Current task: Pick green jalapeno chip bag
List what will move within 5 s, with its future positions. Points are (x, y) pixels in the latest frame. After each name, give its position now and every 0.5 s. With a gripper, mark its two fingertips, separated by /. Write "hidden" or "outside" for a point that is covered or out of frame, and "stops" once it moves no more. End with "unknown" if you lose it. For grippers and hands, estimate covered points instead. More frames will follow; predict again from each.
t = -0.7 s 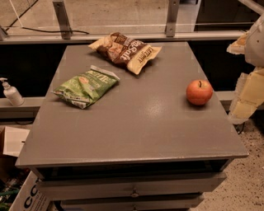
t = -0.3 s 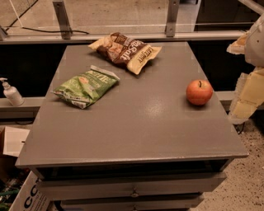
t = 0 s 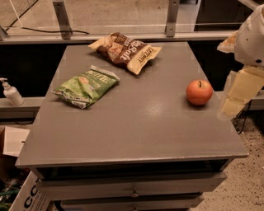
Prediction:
robot gripper with yellow fingers: (223, 117)/(219, 48) (191, 106)/(192, 45) (174, 100)/(179, 44) (165, 97)/(172, 45) (156, 94)/(166, 46) (133, 94)/(144, 49) (111, 93)/(121, 51) (95, 94)/(105, 54) (90, 98)/(101, 59) (85, 100)/(97, 65) (84, 100)/(94, 69)

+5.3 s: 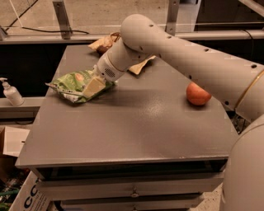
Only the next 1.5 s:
green jalapeno chip bag: (81, 85) (84, 83) (92, 75) (87, 66)
robot gripper with yellow fingers: (83, 98)/(92, 72) (91, 89)/(94, 70) (98, 76)/(101, 64) (96, 68)/(98, 56)

